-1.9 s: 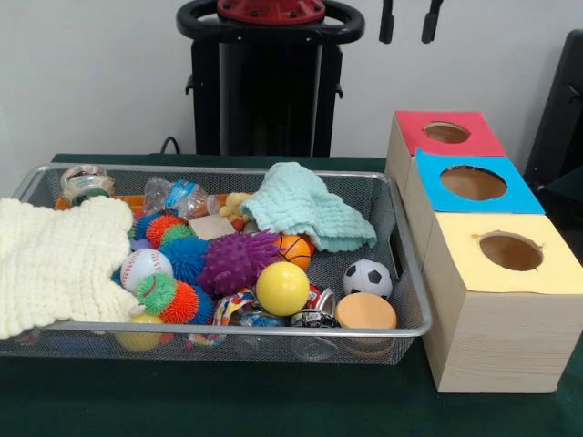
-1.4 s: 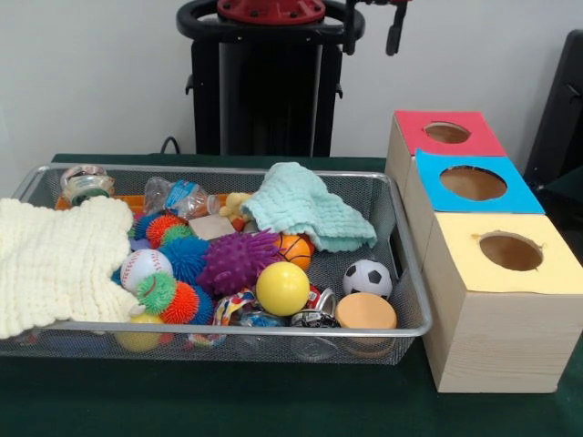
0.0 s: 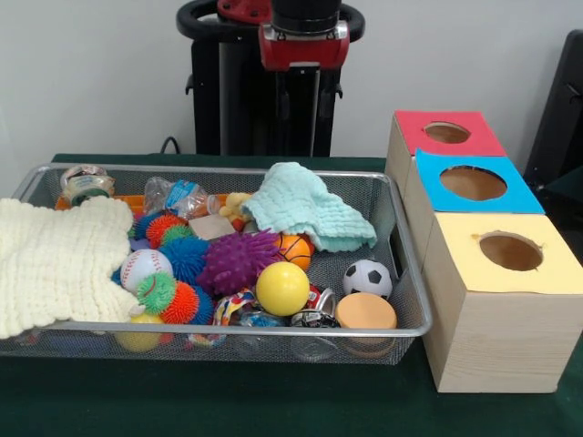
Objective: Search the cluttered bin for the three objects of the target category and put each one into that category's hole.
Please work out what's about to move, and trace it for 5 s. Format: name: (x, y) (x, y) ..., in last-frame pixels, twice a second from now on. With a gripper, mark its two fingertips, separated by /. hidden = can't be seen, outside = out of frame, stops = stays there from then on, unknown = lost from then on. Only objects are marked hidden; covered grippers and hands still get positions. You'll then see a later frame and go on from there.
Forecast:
gripper: (318, 112)/(287, 113) (287, 123)/(255, 125) (263, 130)/(232, 132) (252, 141)/(221, 144) (246, 150)/(214, 153) (239, 154)/(207, 157) (238, 163)/(206, 167) (245, 170)/(214, 175) (252, 177)/(223, 183) (263, 185)/(235, 192) (265, 189)/(237, 196)

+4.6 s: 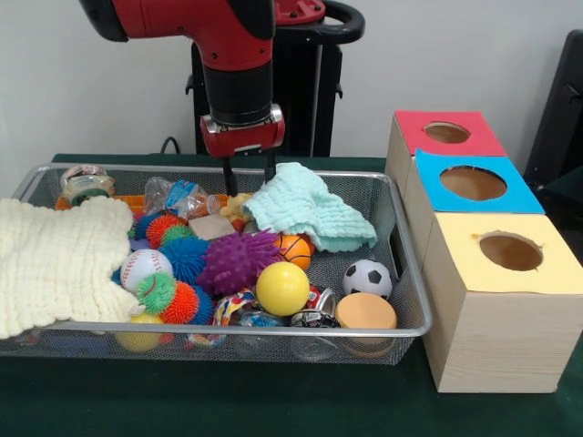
gripper: (264, 186)/(236, 192) (265, 189)/(237, 196) (261, 193)/(233, 200) (252, 202)/(223, 208) (247, 203)/(217, 209) (244, 203)/(215, 209) (252, 206)/(224, 212) (255, 205)/(227, 212) (258, 205)/(230, 212) (258, 206)/(230, 213) (244, 209)/(244, 209)

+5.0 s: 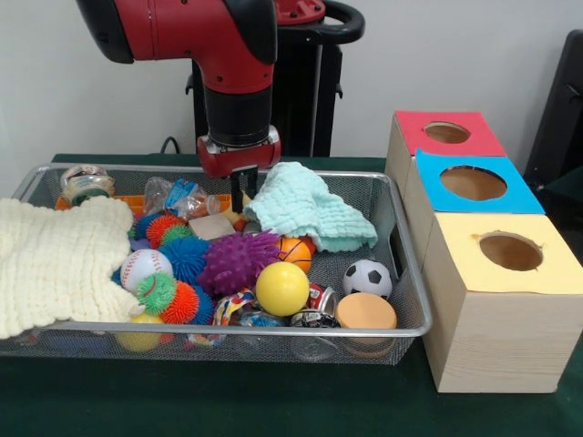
yellow plush duck: (239, 212) (238, 211) (232, 206) (222, 187) (217, 168) (234, 151) (265, 140) (298, 130) (331, 113) (359, 96) (379, 84)
gripper: (244, 209)/(244, 209) (242, 208)/(242, 208) (233, 203)/(233, 203) (221, 186)/(221, 186) (214, 167)/(214, 167) (234, 146)/(233, 146) (265, 136)/(265, 136) (298, 126)/(298, 126) (335, 108)/(335, 108) (363, 90)/(363, 90) (384, 76)/(384, 76)

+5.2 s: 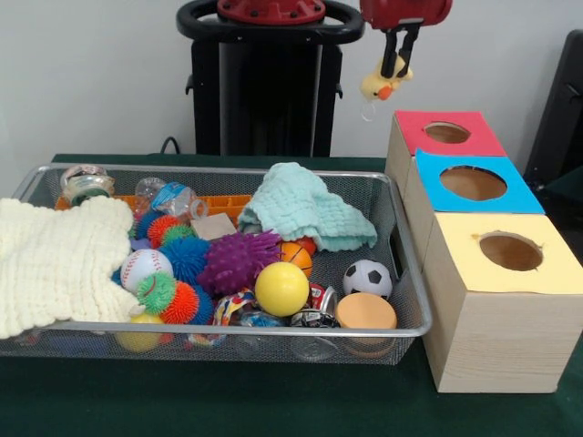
yellow plush duck: (386, 79) (408, 73) (427, 71) (434, 76) (437, 89) (450, 101) (456, 105) (457, 111) (455, 122) (449, 127) (439, 126)
gripper: (390, 73)/(390, 73) (411, 67)/(411, 67) (434, 62)/(434, 62) (438, 69)/(438, 69) (440, 83)/(440, 83) (454, 94)/(454, 94) (462, 97)/(462, 97) (463, 101)/(462, 101) (461, 114)/(461, 114) (454, 119)/(454, 119) (444, 119)/(444, 119)

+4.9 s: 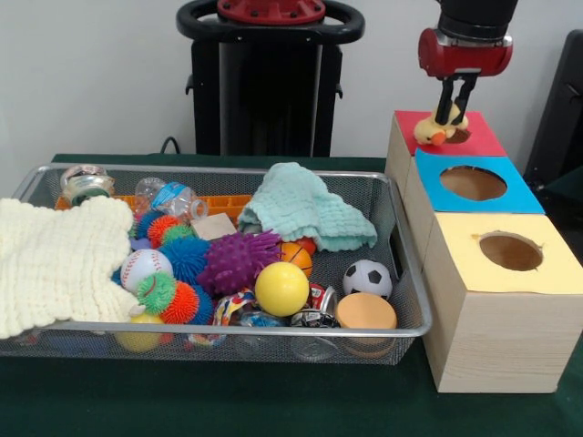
yellow plush duck: (440, 127) (436, 122) (441, 117) (452, 113) (456, 112) (454, 111) (454, 114) (451, 123) (450, 131) (449, 133) (448, 137)
gripper: (445, 119)/(445, 119) (440, 115)/(440, 115) (446, 110)/(446, 110) (461, 106)/(461, 106) (462, 105)/(462, 105) (459, 105)/(459, 105) (459, 107)/(459, 107) (457, 120)/(457, 120) (452, 128)/(452, 128) (452, 129)/(452, 129) (450, 133)/(449, 133)

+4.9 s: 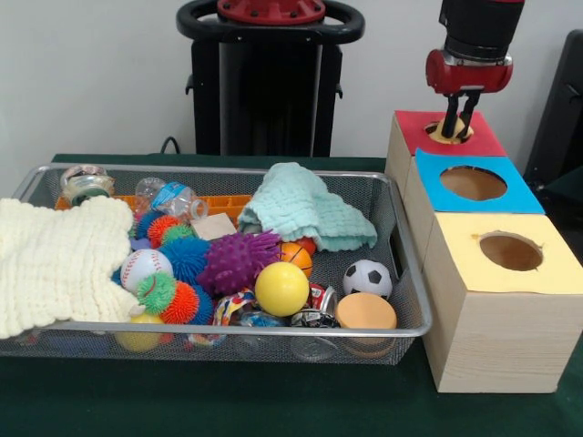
yellow plush duck: (449, 136) (446, 141) (444, 146) (439, 150) (436, 154) (433, 158) (430, 161) (430, 161) (434, 160) (437, 159) hidden
gripper: (451, 132)/(450, 132) (448, 137)/(447, 137) (446, 142)/(446, 142) (438, 145)/(438, 145) (435, 149)/(435, 149) (430, 154)/(430, 154) (426, 156)/(425, 156) (426, 156)/(426, 156) (430, 155)/(430, 155) (435, 154)/(435, 154) (436, 154)/(436, 154)

